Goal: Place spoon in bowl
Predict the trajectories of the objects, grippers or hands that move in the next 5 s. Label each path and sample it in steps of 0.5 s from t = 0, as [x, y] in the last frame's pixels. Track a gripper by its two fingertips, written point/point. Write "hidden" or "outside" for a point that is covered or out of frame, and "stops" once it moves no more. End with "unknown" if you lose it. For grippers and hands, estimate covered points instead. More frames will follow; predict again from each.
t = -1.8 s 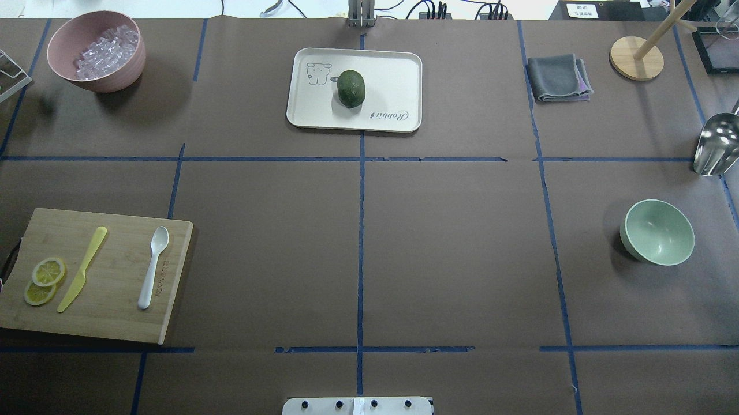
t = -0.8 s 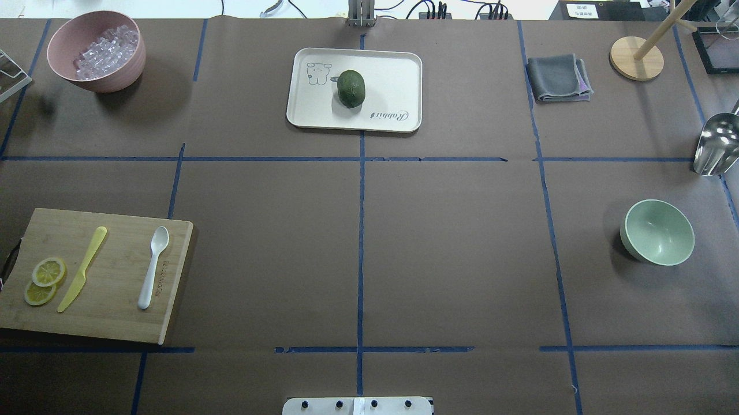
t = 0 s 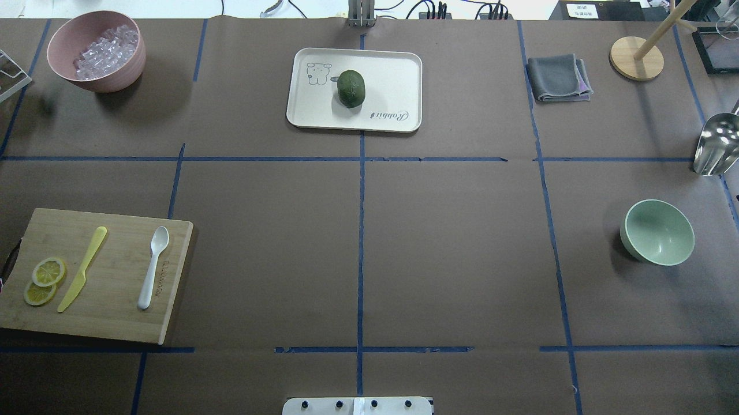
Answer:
light green bowl: [657, 232] [657, 232] [657, 232] [657, 232] [650, 232] [569, 205] [449, 204] [370, 215] [358, 219] stops
robot's left gripper: outside outside outside outside outside outside outside outside outside outside [29, 208]/[71, 211]
robot's right gripper: [738, 202]/outside [691, 210]/[731, 205] [683, 218]/[722, 214] [664, 228]/[690, 224] [671, 233]/[674, 233] [607, 207]/[608, 208] [464, 215]/[466, 216] [394, 228]/[396, 228] [386, 228]/[388, 229] [383, 227]/[395, 230] [414, 185]/[445, 196]

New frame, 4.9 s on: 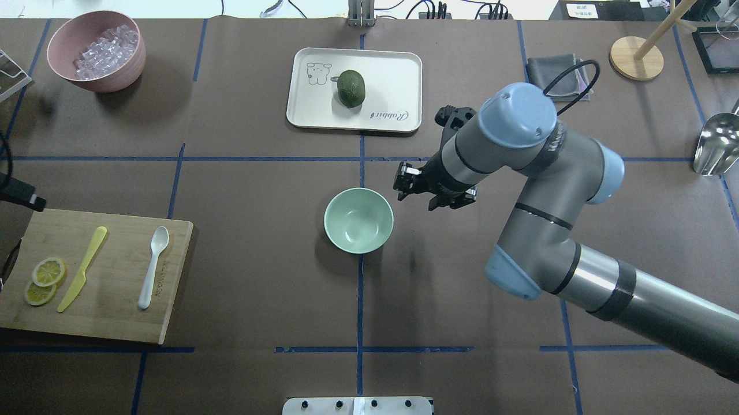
white plastic spoon: [154, 265] [154, 265] [154, 265] [154, 265] [154, 265] [155, 267] [178, 257] [268, 244] [322, 235] [352, 228] [352, 235]
robot's left gripper: [4, 205]/[46, 208] [117, 235]/[160, 239] [127, 252]/[167, 258] [136, 259]/[167, 264] [144, 267]/[168, 271] [155, 270]/[162, 271] [172, 263]/[180, 264] [266, 247]/[273, 248] [342, 231]/[350, 233] [349, 230]/[356, 232] [339, 228]/[359, 234]
robot's right gripper: [404, 195]/[432, 205] [472, 164]/[513, 183] [489, 163]/[531, 183] [493, 167]/[535, 185] [494, 167]/[536, 185] [493, 167]/[535, 186] [495, 167]/[538, 185] [521, 167]/[564, 181] [540, 168]/[583, 179] stops

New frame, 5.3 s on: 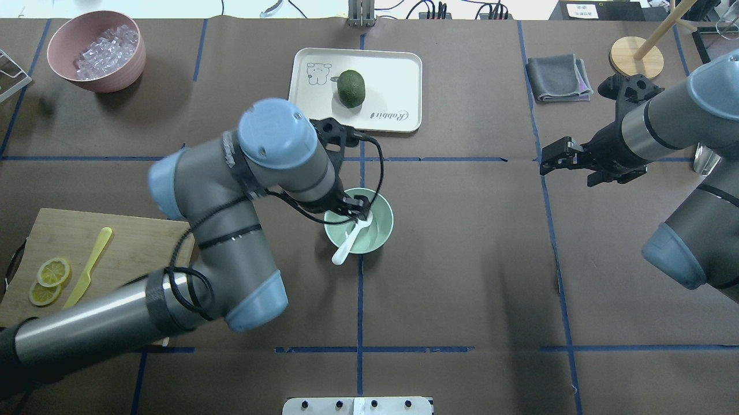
robot's left gripper: [318, 209]/[355, 218] [206, 168]/[243, 178] [5, 138]/[39, 155] outside outside outside outside outside outside stops
robot's right gripper: [543, 171]/[586, 181] [605, 167]/[649, 170] [718, 171]/outside outside outside outside outside outside outside stops

